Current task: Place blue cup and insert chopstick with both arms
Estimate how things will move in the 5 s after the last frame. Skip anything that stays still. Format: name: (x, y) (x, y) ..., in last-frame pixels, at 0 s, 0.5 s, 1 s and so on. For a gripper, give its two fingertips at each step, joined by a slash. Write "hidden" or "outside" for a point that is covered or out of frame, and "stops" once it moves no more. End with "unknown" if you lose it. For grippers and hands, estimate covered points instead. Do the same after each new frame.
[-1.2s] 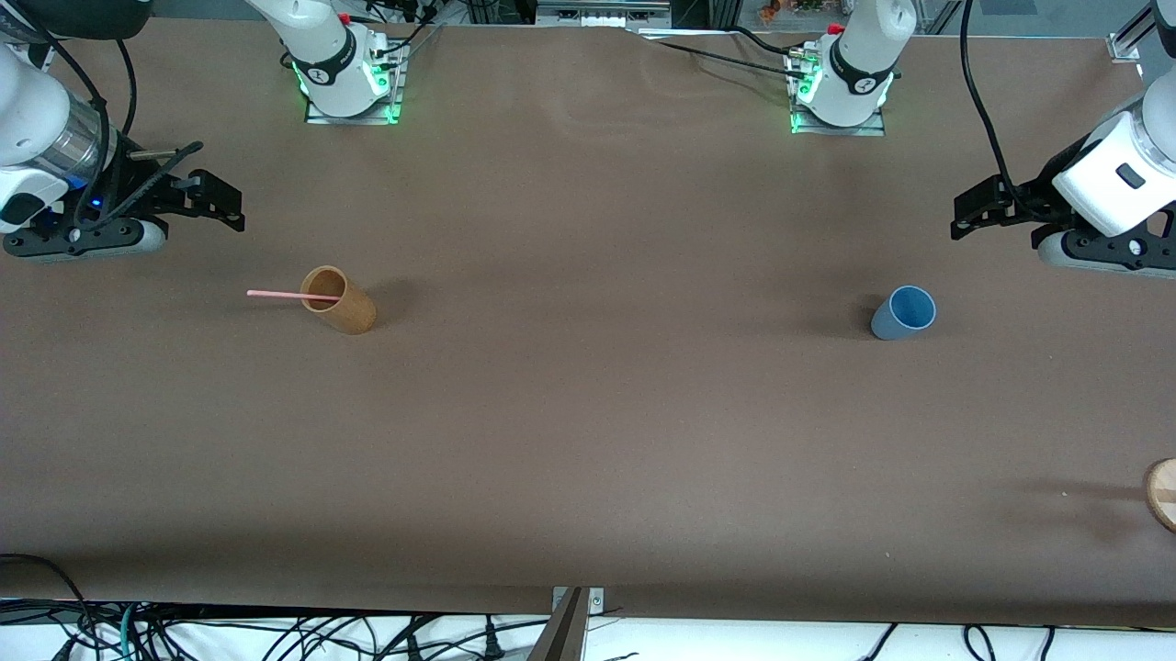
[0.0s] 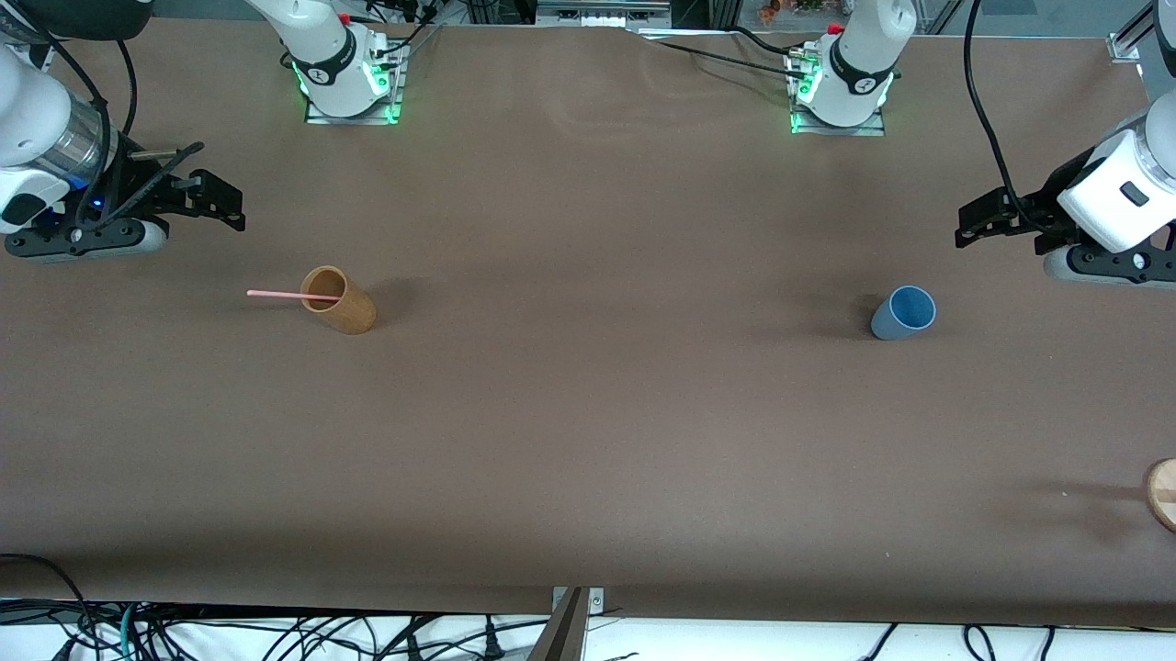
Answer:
blue cup: (902, 312) (902, 312) (902, 312) (902, 312) (902, 312) (902, 312) (902, 312) (902, 312) (902, 312) (902, 312) (874, 320)
pink chopstick: (301, 296) (301, 296) (301, 296) (301, 296) (301, 296) (301, 296) (301, 296) (304, 298) (308, 302) (306, 298) (277, 282)
robot's left gripper: (960, 239)/(1033, 246) (958, 239)/(1031, 246) (958, 239)/(1032, 246) (958, 239)/(1032, 246) (950, 250)/(1022, 256) (915, 295)/(980, 299) (932, 343)/(990, 349) (910, 317)/(962, 325) (913, 315)/(964, 323) (908, 313)/(946, 320) (923, 320)/(926, 320)
robot's right gripper: (170, 232)/(239, 225) (175, 232)/(244, 225) (182, 238)/(249, 231) (225, 280)/(284, 276) (205, 278)/(257, 289) (220, 294)/(268, 310) (261, 305)/(304, 320) (274, 307)/(305, 317) (298, 310)/(304, 312) (296, 307)/(300, 308) (258, 290)/(263, 292)

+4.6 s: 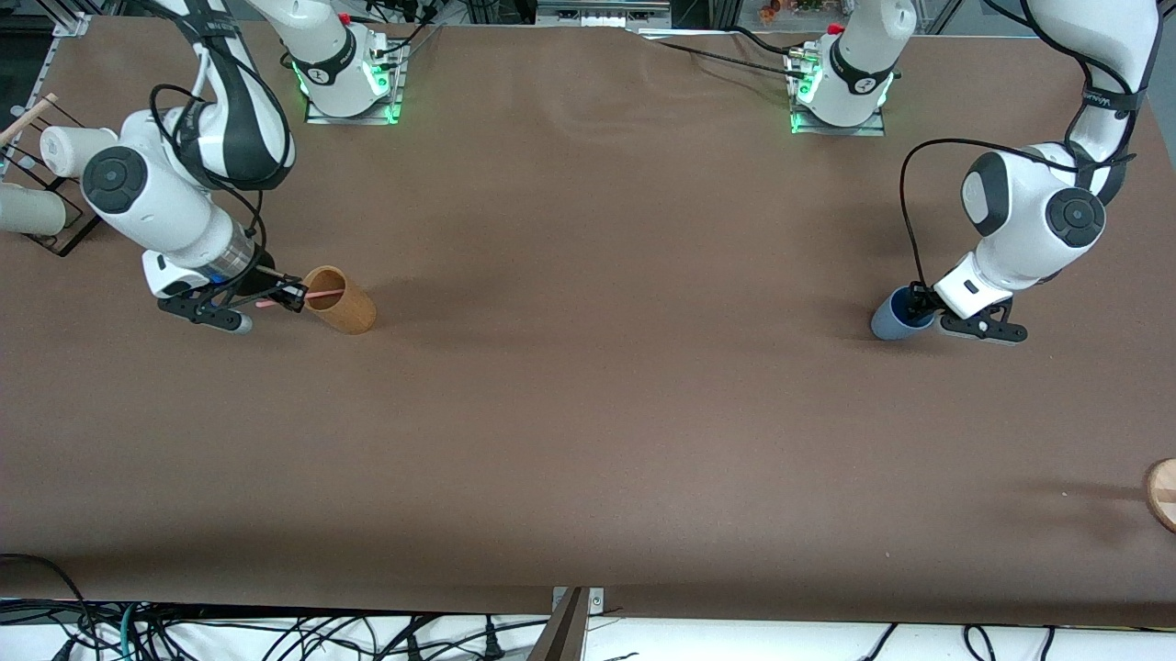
blue cup: (902, 312) (869, 321) (798, 325) (659, 316) hidden hidden (571, 307) stops
pink chopstick: (305, 297) (272, 279) (244, 265) (255, 264) (267, 264) (286, 263) (356, 271) (461, 288) (518, 298) (548, 309) (557, 318)
robot's left gripper: (910, 314)/(941, 319) (922, 322)/(925, 322) (821, 330)/(825, 330) (671, 316)/(674, 316) (596, 305)/(599, 305) (583, 308)/(597, 307) (612, 324)/(667, 326) (772, 332)/(835, 329) (945, 293)/(1003, 277) (997, 275)/(1065, 268) (1015, 230)/(1085, 235)
robot's right gripper: (293, 305)/(298, 306) (252, 288)/(257, 289) (234, 277)/(240, 278) (245, 276)/(251, 276) (256, 275)/(262, 276) (275, 274)/(281, 275) (351, 279)/(357, 280) (463, 296)/(469, 298) (502, 310)/(507, 312) (527, 304)/(532, 306) (511, 300)/(549, 315)

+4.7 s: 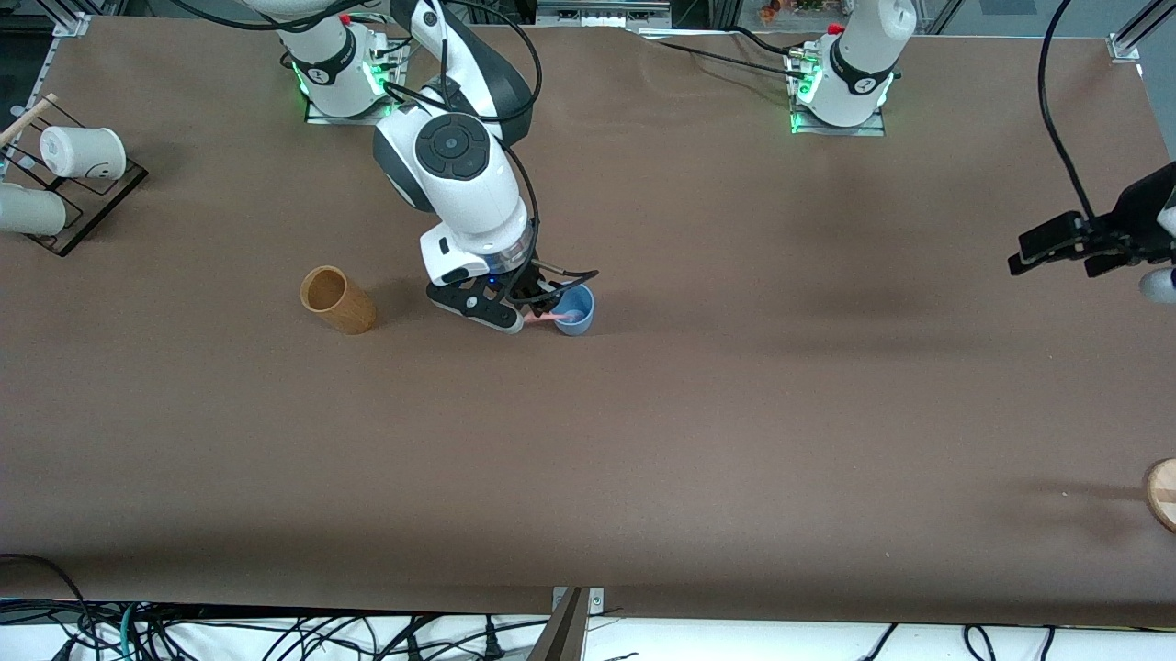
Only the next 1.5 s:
robot's left gripper: (1013, 265)/(1083, 267) (1006, 229)/(1076, 234) (990, 229)/(1064, 237) (991, 229)/(1068, 237)
robot's right gripper: (522, 305)/(538, 311) (491, 291)/(543, 311) (355, 271)/(418, 282) (212, 257)/(281, 254)

